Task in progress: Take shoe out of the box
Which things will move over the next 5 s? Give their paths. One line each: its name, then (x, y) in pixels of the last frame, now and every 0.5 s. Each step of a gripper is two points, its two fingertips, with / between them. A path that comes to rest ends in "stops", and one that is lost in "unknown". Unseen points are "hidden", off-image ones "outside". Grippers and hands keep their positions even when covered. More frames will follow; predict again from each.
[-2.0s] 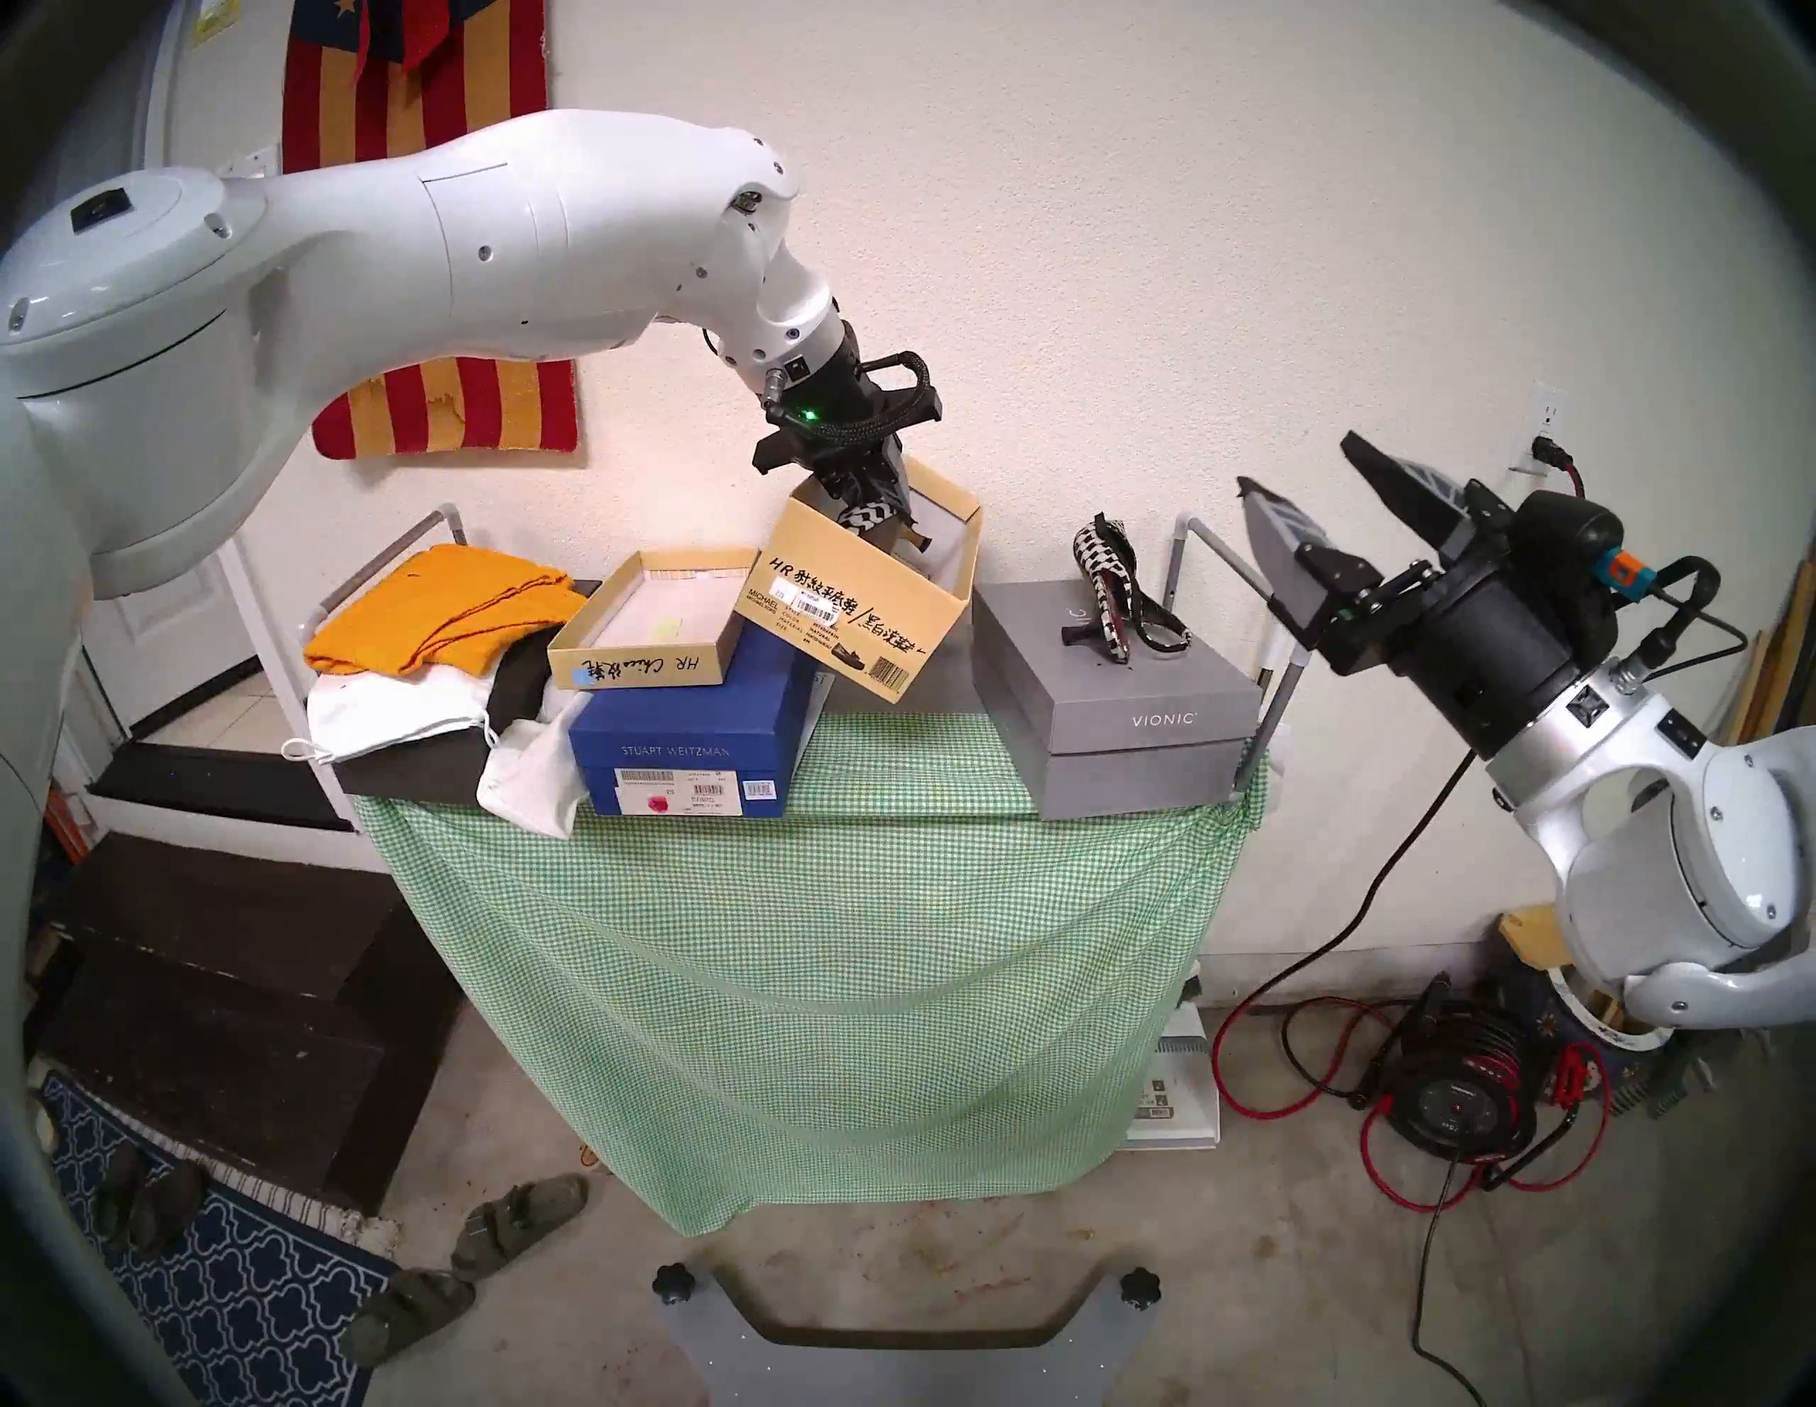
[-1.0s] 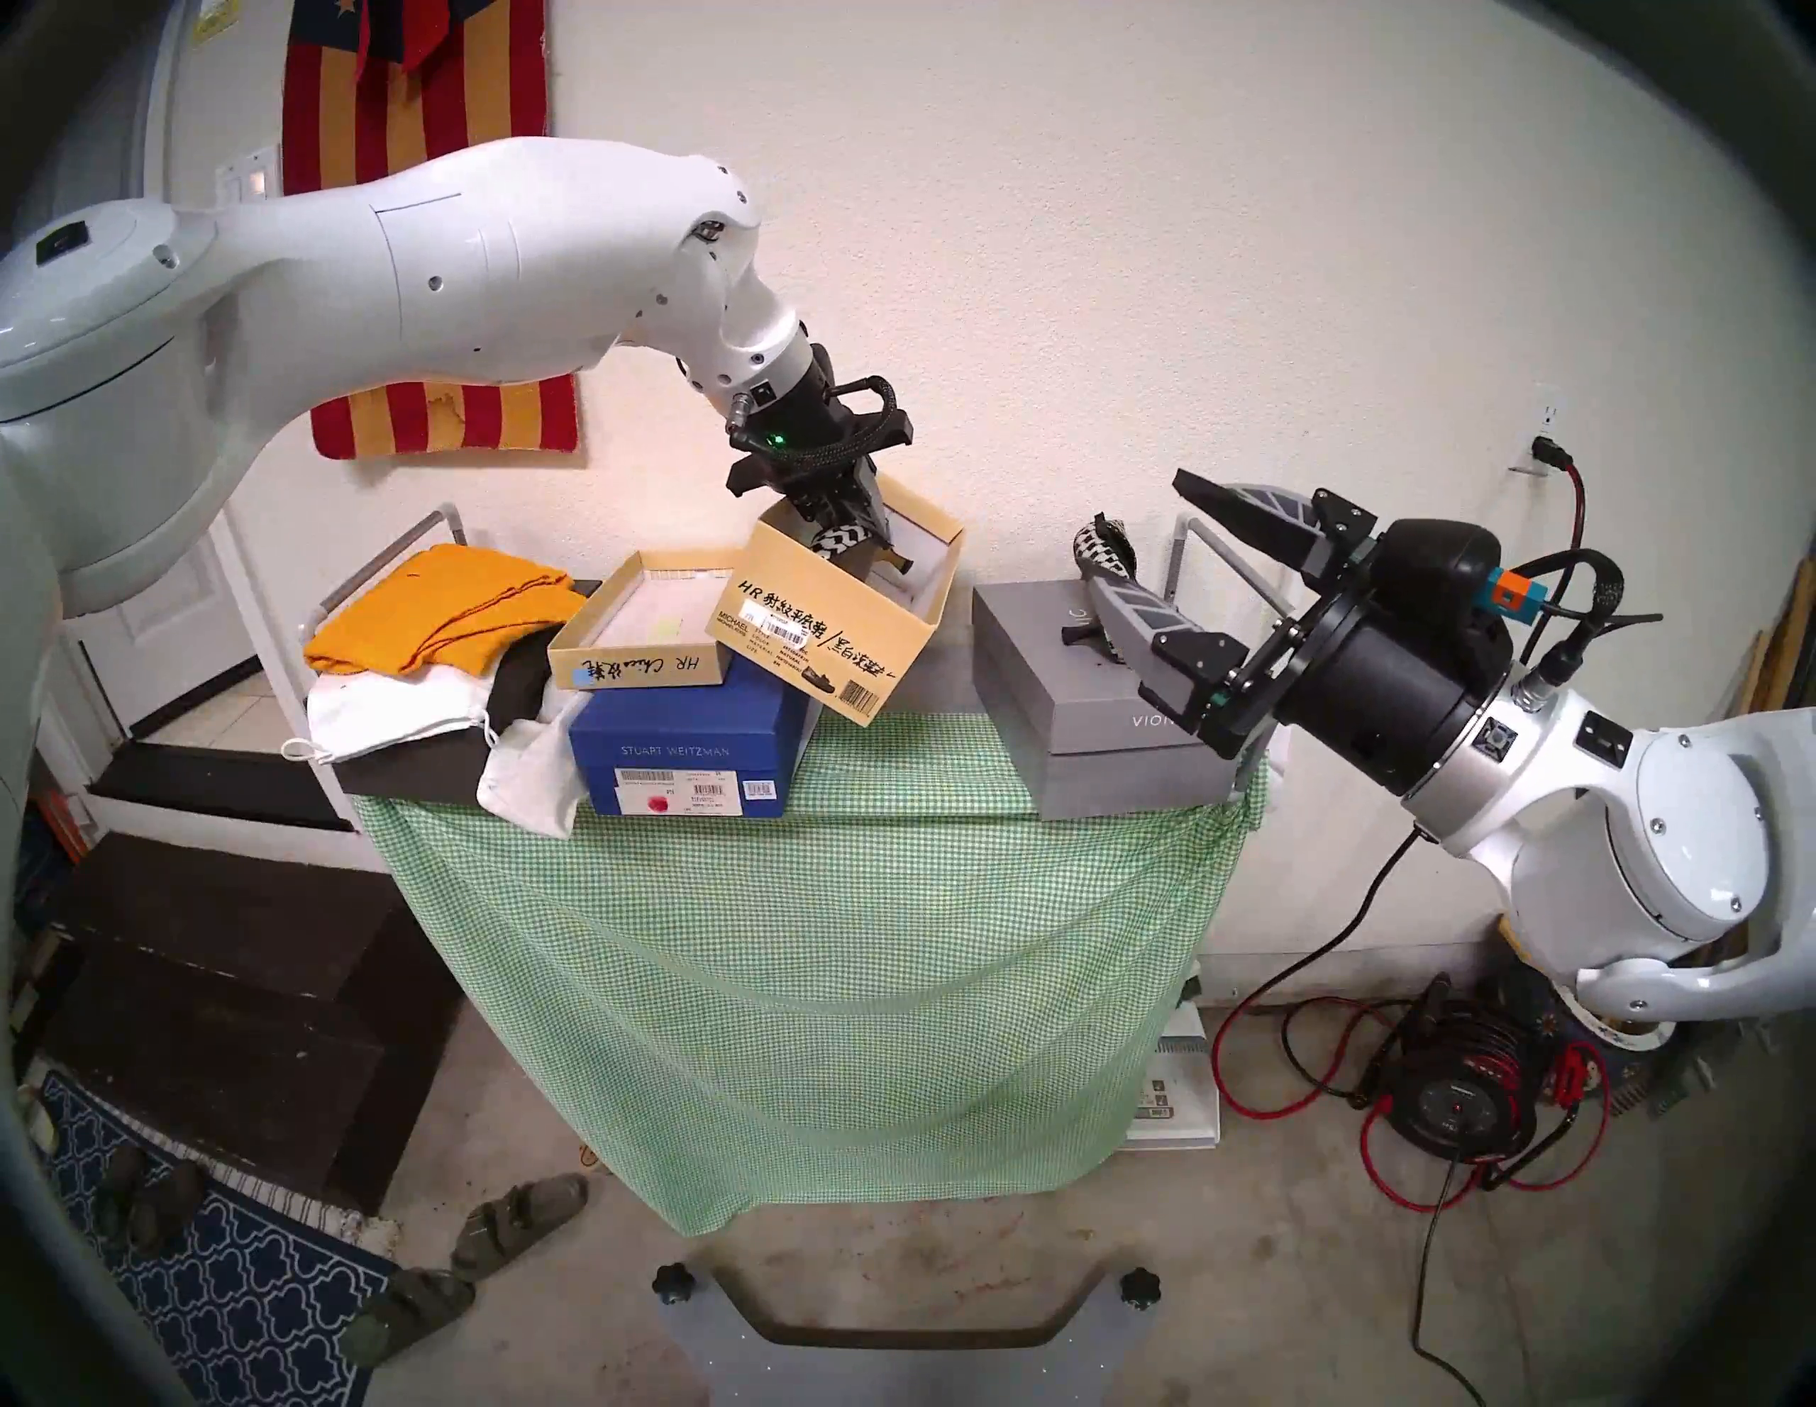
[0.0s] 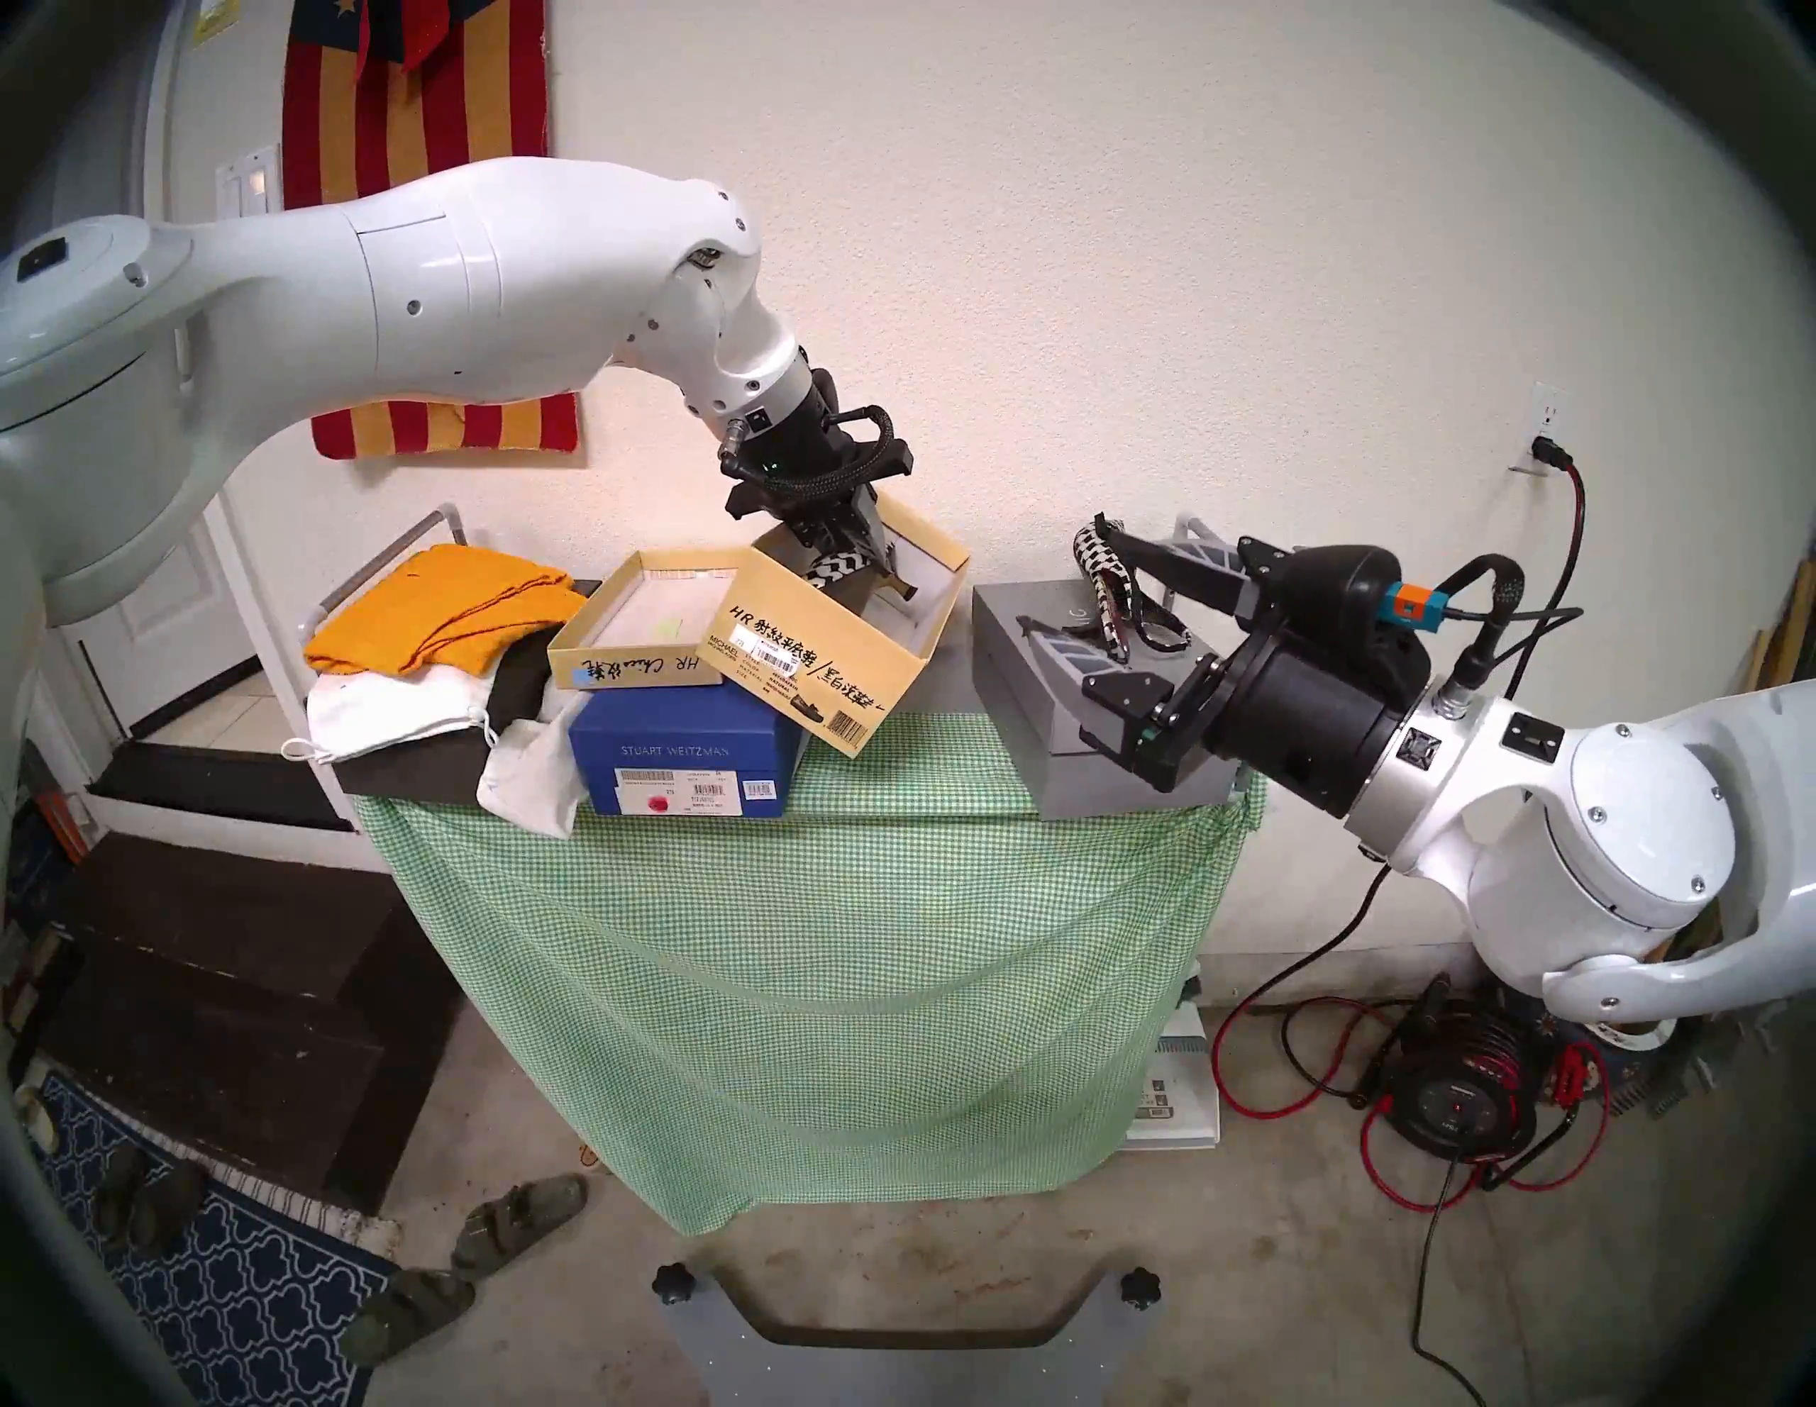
tan cardboard shoebox: (840, 616) (842, 617) (843, 618) (845, 610) (851, 589) (857, 556) (886, 534) (905, 553) (926, 584) (916, 639) (906, 693)
black and white checkered shoe: (848, 564) (848, 566) (848, 567) (851, 563) (856, 553) (863, 542) (885, 543) (899, 550) (913, 560) (938, 552) (964, 544)
robot's left gripper: (867, 564)/(879, 562) (874, 570)/(887, 568) (869, 569)/(882, 567) (873, 569)/(886, 566) (869, 565)/(881, 563) (874, 557)/(887, 555) (889, 558)/(896, 557) (914, 573)/(917, 572) (924, 598)/(927, 598) (937, 601)/(940, 601) (993, 629)/(997, 628)
robot's right gripper: (1124, 549)/(1034, 621) (1051, 580)/(966, 664) (975, 578)/(897, 669) (900, 602)/(829, 690) (856, 623)/(792, 693) (781, 661)/(779, 663) (789, 698)/(787, 700) (804, 717)/(801, 720) (862, 759)/(860, 762) (895, 774)/(893, 777) (938, 865)/(936, 868)

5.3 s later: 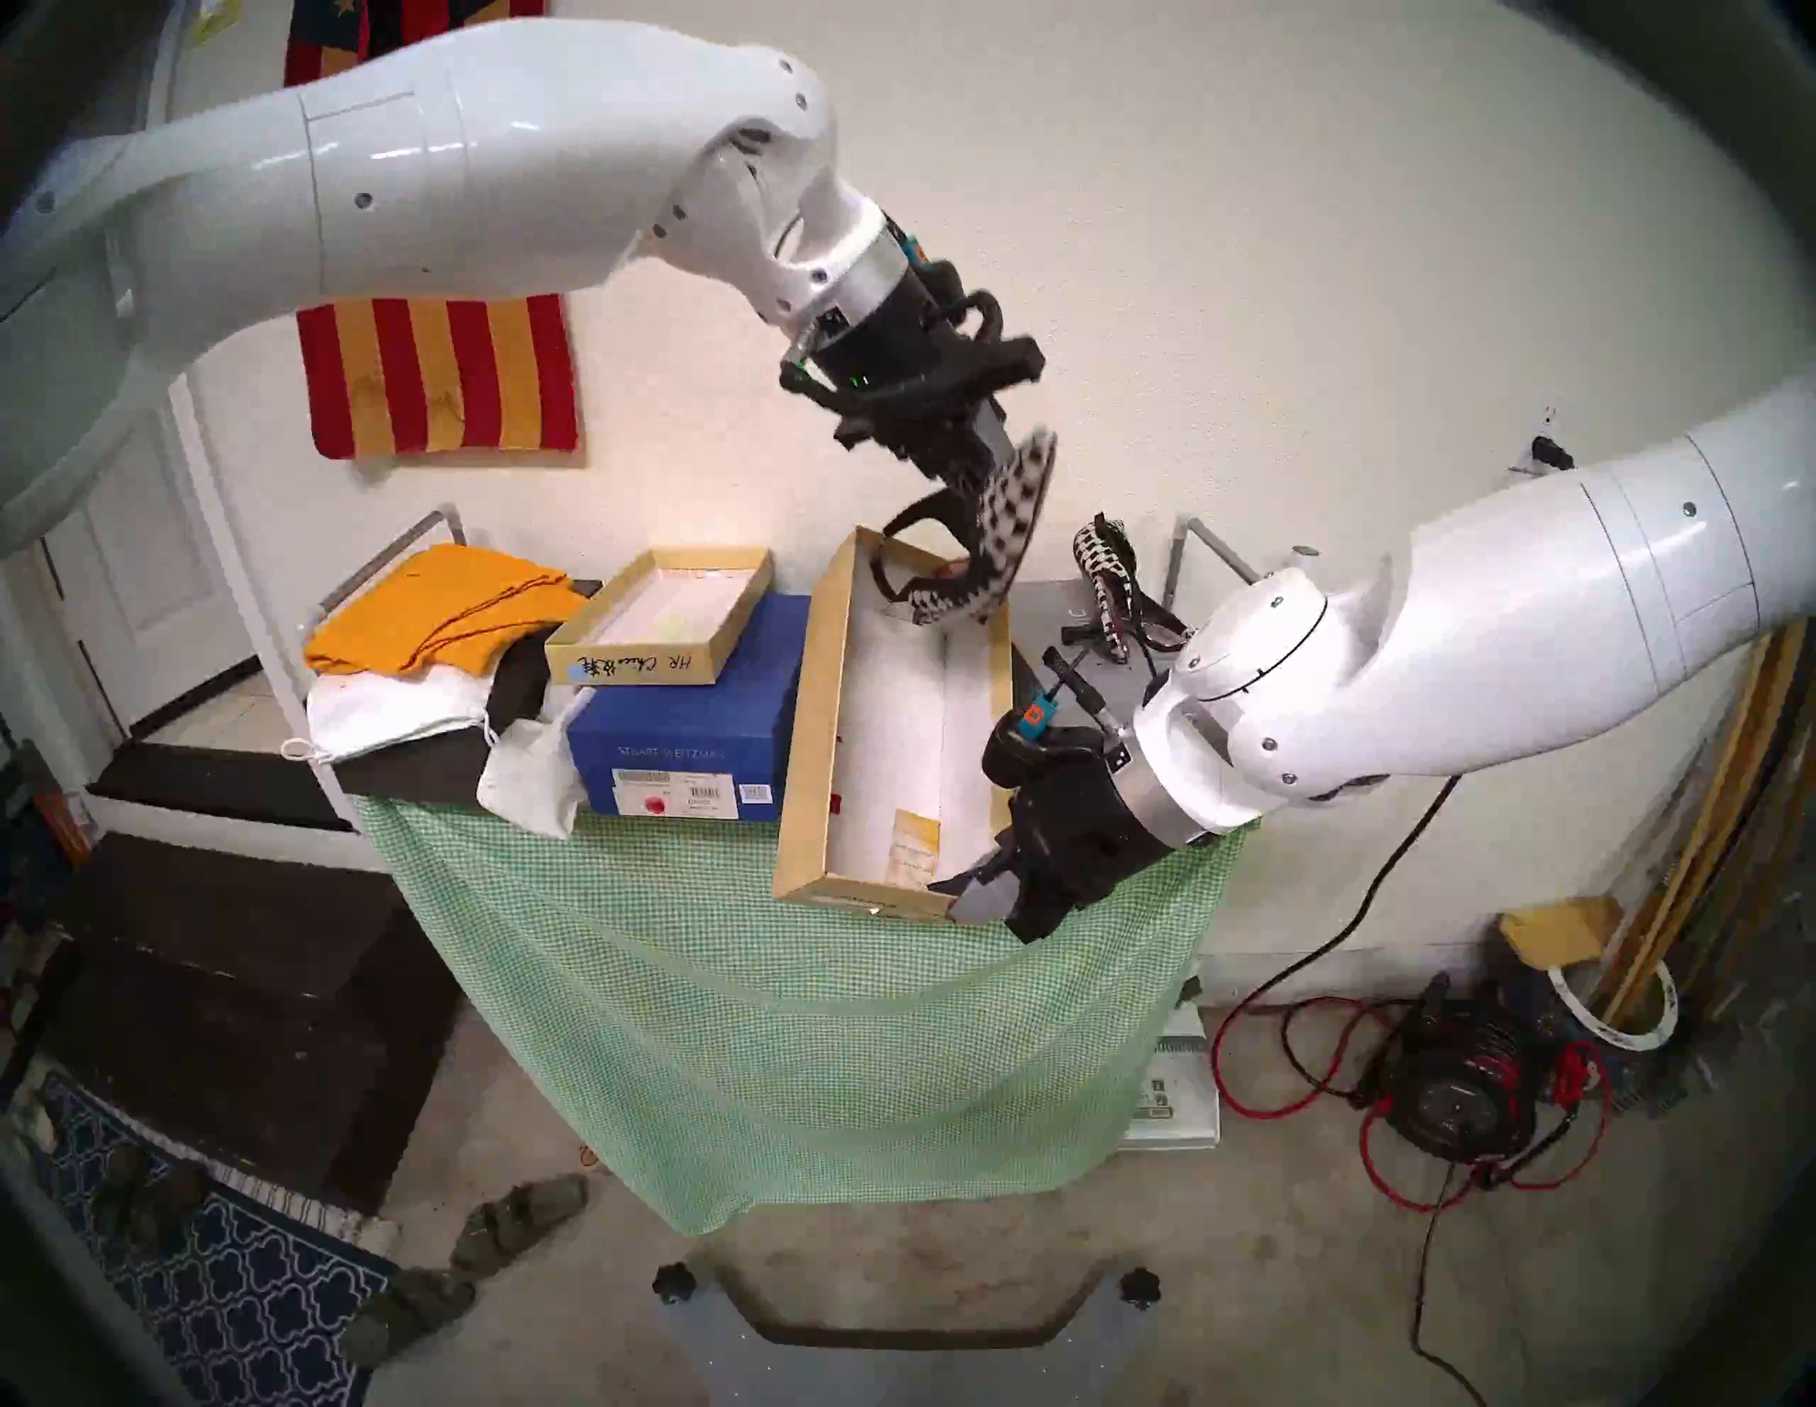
tan cardboard shoebox: (899, 726) (935, 790) (936, 750) (903, 638) (890, 568) (878, 601) (878, 647) (890, 653) (902, 658) (900, 675) (897, 692)
black and white checkered shoe: (979, 539) (873, 468) (803, 441) (775, 470) (742, 491) (700, 520) (672, 546) (657, 568) (641, 590) stops
robot's left gripper: (1018, 513)/(1021, 512) (886, 333)/(889, 331) (831, 387)/(834, 386) (808, 419)/(811, 418) (771, 439)/(774, 437) (733, 472)/(736, 471) (686, 506)/(689, 505) (676, 560)/(679, 559) (645, 559)/(713, 544) (609, 538)/(676, 522) (566, 523)/(634, 508)
robot's right gripper: (951, 906)/(950, 909) (1021, 995)/(1020, 998) (1009, 886)/(1008, 889) (902, 713)/(901, 716) (899, 652)/(897, 655) (887, 685)/(887, 689) (942, 770)/(941, 773) (965, 774)/(965, 778) (943, 732)/(943, 735) (929, 740)/(929, 743) (928, 716)/(928, 719)

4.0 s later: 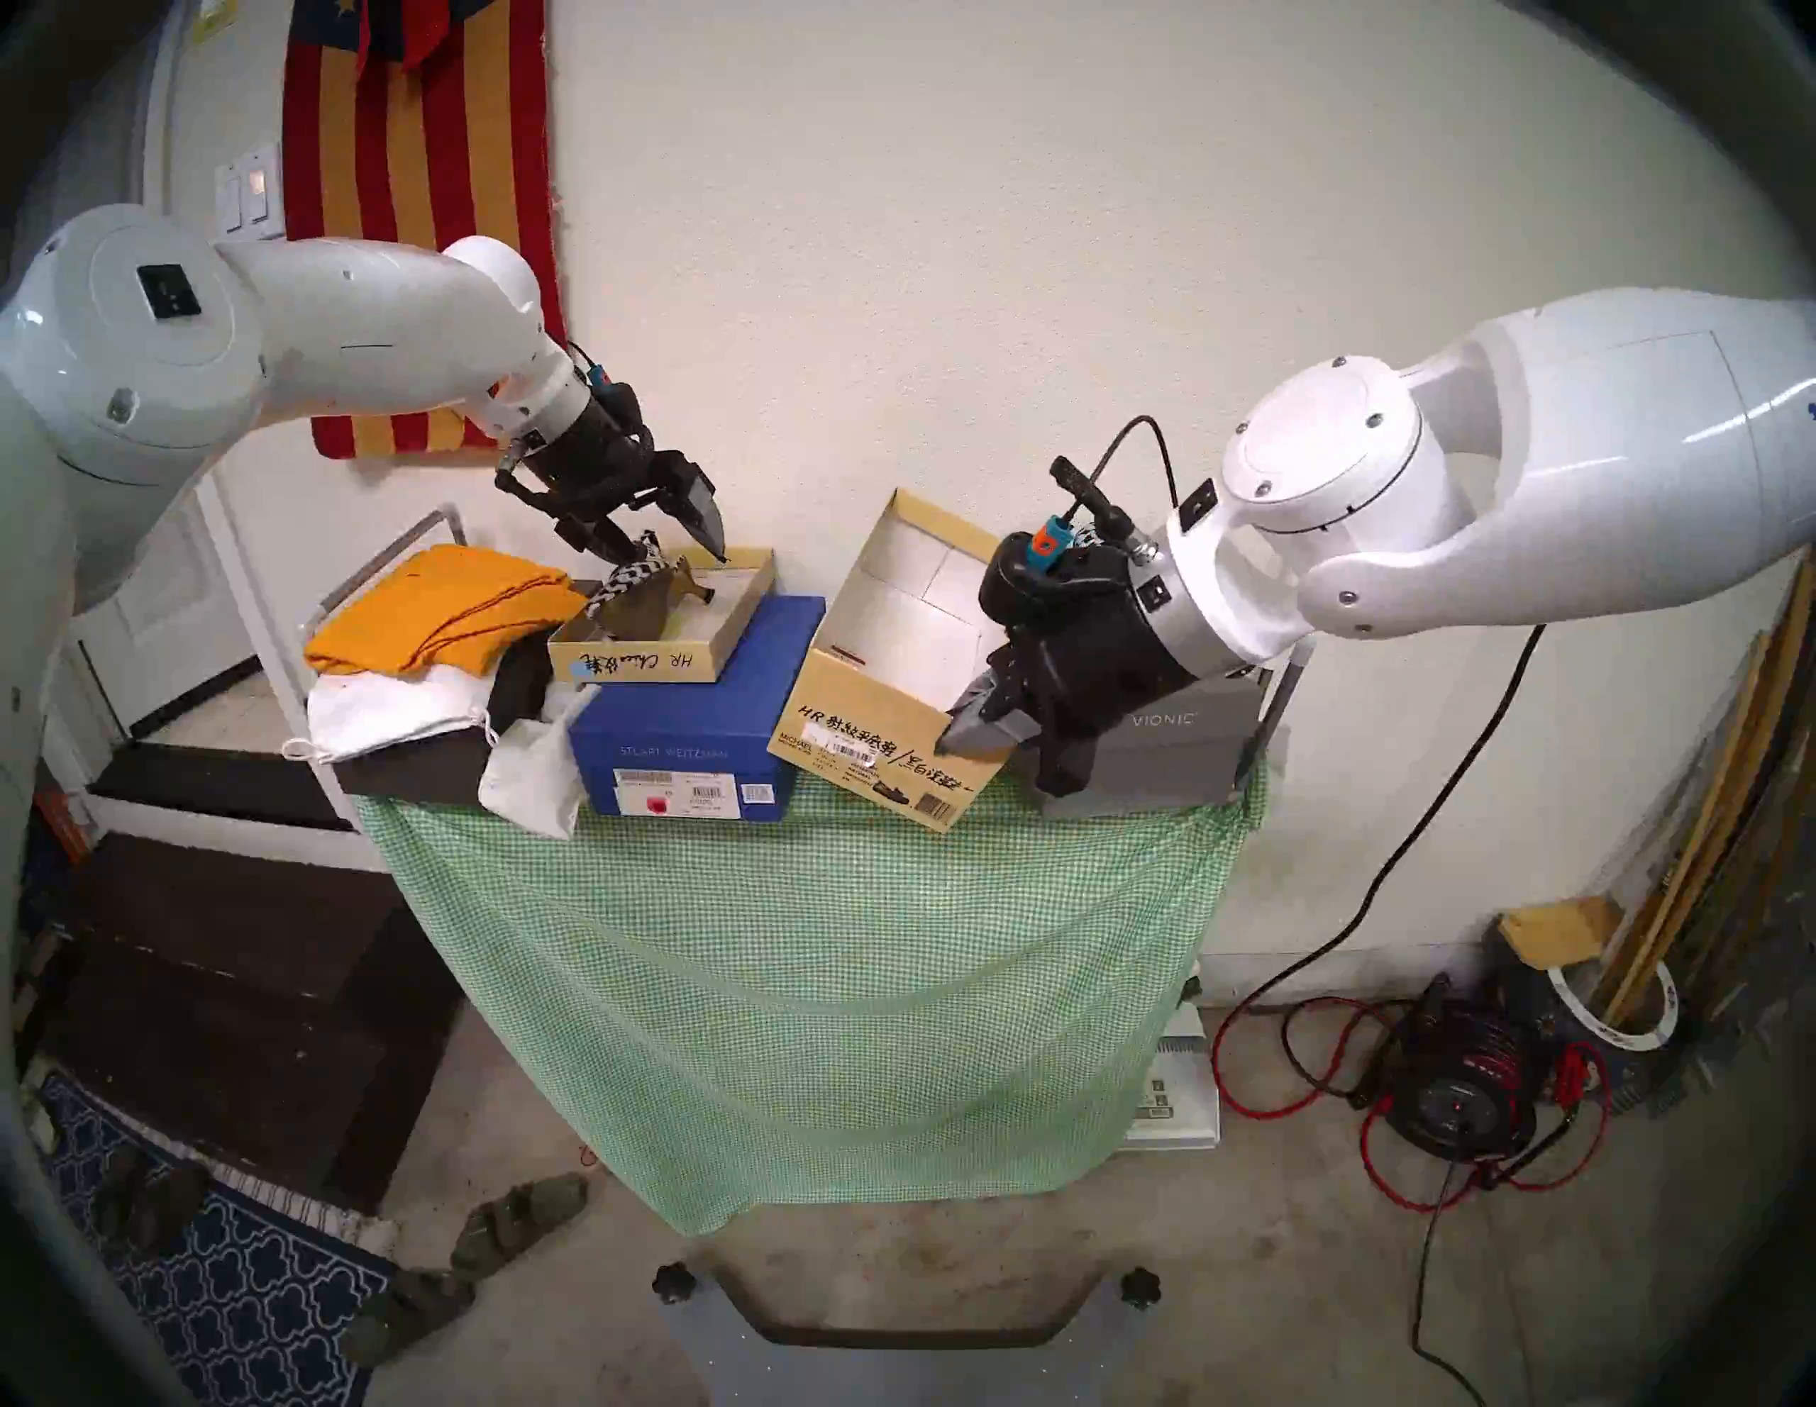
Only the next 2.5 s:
tan cardboard shoebox: (902, 658) (900, 675) (897, 692) (894, 709) stops
robot's left gripper: (645, 559)/(713, 544) (609, 538)/(676, 522) (566, 523)/(634, 508) (527, 510)/(597, 493) (509, 501)/(578, 482) (532, 506)/(600, 482)
robot's right gripper: (943, 732)/(943, 735) (929, 740)/(929, 743) (928, 716)/(928, 719) (928, 733)/(928, 746) (913, 689)/(915, 752) (842, 457)/(823, 539)

